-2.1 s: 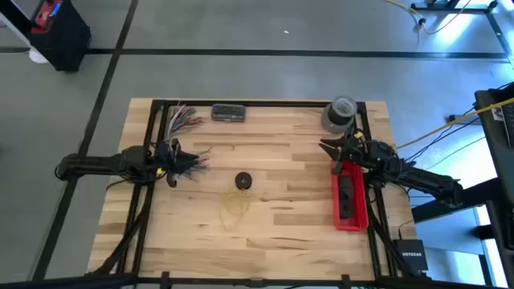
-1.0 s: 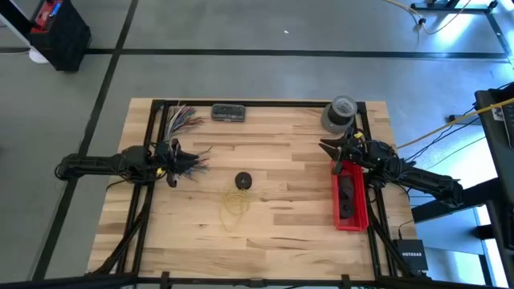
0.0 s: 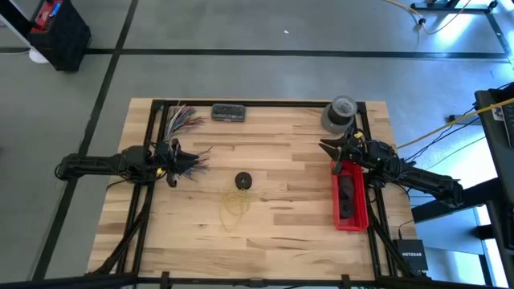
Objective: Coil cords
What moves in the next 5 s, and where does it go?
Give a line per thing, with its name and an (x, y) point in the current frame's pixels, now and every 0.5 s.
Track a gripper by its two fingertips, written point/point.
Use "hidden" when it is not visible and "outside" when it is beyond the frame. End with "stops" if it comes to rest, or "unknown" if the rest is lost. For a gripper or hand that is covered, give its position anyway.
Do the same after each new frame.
robot's left gripper: (200, 159)/(200, 162) (200, 159)/(200, 162) (200, 159)/(200, 162) (200, 159)/(200, 162) (200, 159)/(200, 162) (200, 159)/(200, 162) (199, 156)/(200, 160) (194, 146)/(194, 150) (225, 150)/(226, 155) (238, 173)/(237, 178) (243, 172)/(242, 176)

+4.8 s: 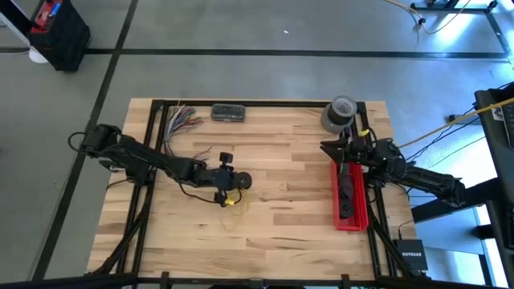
black spool: (243, 181) (243, 181) (243, 181) (243, 181) (246, 180) (249, 177) (253, 171) (256, 155) (259, 146) (258, 143) (254, 140)
thin yellow cord: (235, 206) (235, 206) (235, 206) (235, 206) (236, 205) (239, 200) (244, 189) (249, 172) (254, 163) (257, 165) (260, 170)
robot's left gripper: (241, 175)/(240, 179) (242, 172)/(242, 176) (241, 177)/(240, 181) (237, 184)/(236, 188) (241, 182)/(240, 185) (244, 178)/(244, 180) (247, 172)/(247, 172) (245, 150)/(245, 150) (251, 146)/(251, 146) (249, 144)/(249, 144) (244, 140)/(244, 140)
robot's right gripper: (320, 146)/(321, 142) (302, 147)/(303, 137) (288, 171)/(286, 163) (283, 175)/(283, 166) (280, 175)/(279, 167) (280, 175)/(279, 167) (280, 172)/(280, 163) (280, 169)/(280, 160) (268, 165)/(270, 156) (255, 189)/(254, 179) (275, 200)/(273, 191)

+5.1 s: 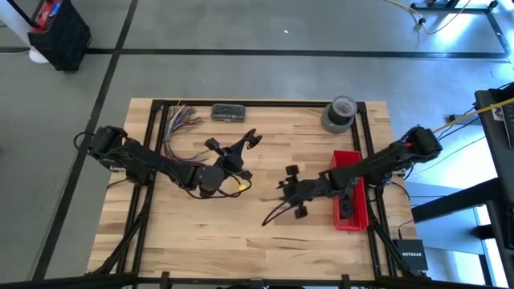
black spool: (253, 139) (253, 146) (263, 157) (258, 146) (258, 149) (260, 151) (262, 152) (262, 158) (262, 161) (262, 161) (264, 154)
robot's left gripper: (243, 141)/(243, 141) (244, 146)/(244, 146) (253, 156)/(253, 156) (249, 148)/(249, 148) (249, 150)/(249, 150) (250, 150)/(250, 150) (253, 151)/(253, 151) (256, 155)/(256, 155) (254, 158)/(254, 159) (254, 157)/(254, 157) (258, 148)/(258, 148)
robot's right gripper: (279, 197)/(278, 188) (278, 192)/(277, 182) (259, 190)/(259, 180) (257, 180)/(260, 171) (262, 174)/(264, 165) (258, 174)/(258, 173) (255, 176)/(255, 176) (255, 172)/(255, 172) (256, 171)/(256, 171) (254, 177)/(254, 177) (252, 174)/(252, 174)

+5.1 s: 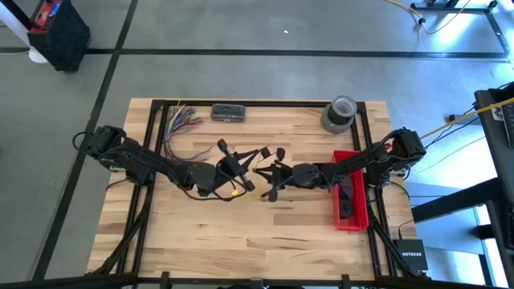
black spool: (265, 153) (259, 156) (259, 165) (261, 172) (263, 180) (262, 184) (262, 184) (262, 185) (264, 180) (269, 176) (273, 174)
thin yellow cord: (256, 171) (255, 173) (256, 180) (257, 185) (258, 191) (258, 194) (258, 194) (258, 194) (259, 192) (262, 190) (264, 189)
robot's left gripper: (258, 150)/(258, 150) (252, 154)/(252, 154) (254, 163)/(254, 163) (259, 175)/(259, 175) (259, 176)/(259, 176) (258, 178)/(258, 178) (258, 180)/(258, 180) (258, 181)/(258, 182) (241, 165)/(242, 173) (227, 151)/(226, 155) (208, 136)/(205, 137)
robot's right gripper: (253, 172)/(253, 172) (256, 173)/(256, 168) (285, 178)/(285, 169) (276, 183)/(276, 173) (270, 185)/(269, 176) (270, 190)/(269, 180) (269, 182)/(269, 173) (265, 181)/(265, 180) (270, 171)/(270, 171) (272, 172)/(272, 172) (288, 159)/(288, 159)

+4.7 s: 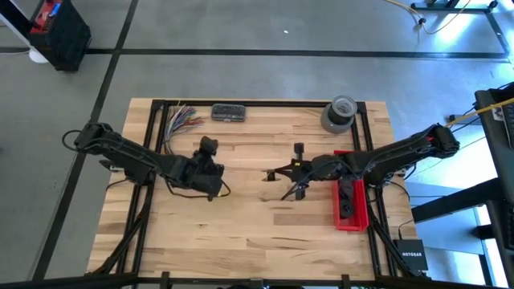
black spool: (271, 176) (275, 174) (276, 174) (270, 182) (265, 186) (262, 186) (261, 185) (261, 183) (260, 182) (259, 182) (257, 176)
robot's left gripper: (217, 141)/(215, 144) (206, 128)/(205, 130) (226, 152)/(228, 155) (256, 164)/(256, 168) (255, 174)/(256, 178) (255, 174)/(255, 178) (254, 177)/(254, 182) (254, 176)/(254, 180) (252, 175)/(252, 180) (254, 176)/(255, 180) (254, 176)/(254, 176)
robot's right gripper: (275, 169)/(275, 169) (290, 161)/(290, 161) (279, 170)/(279, 170) (276, 176)/(276, 176) (265, 182)/(265, 182) (264, 181)/(264, 180) (265, 177)/(264, 176) (264, 176)/(264, 176) (264, 177)/(264, 177) (262, 178)/(262, 177) (264, 172)/(264, 168)

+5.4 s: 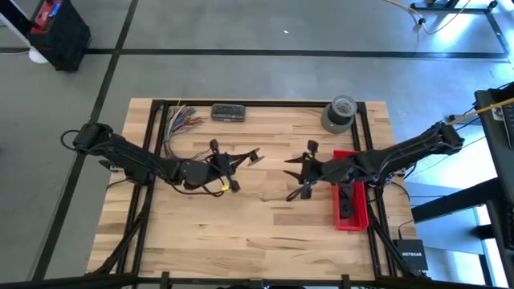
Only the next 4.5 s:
robot's right gripper: (283, 171)/(284, 163) (257, 170)/(259, 163) (246, 166)/(247, 161) (263, 151)/(264, 151) (265, 158)/(265, 158) (256, 165)/(256, 165) (252, 159)/(252, 159) (244, 166)/(244, 166) (252, 163)/(252, 163) (268, 172)/(270, 163)

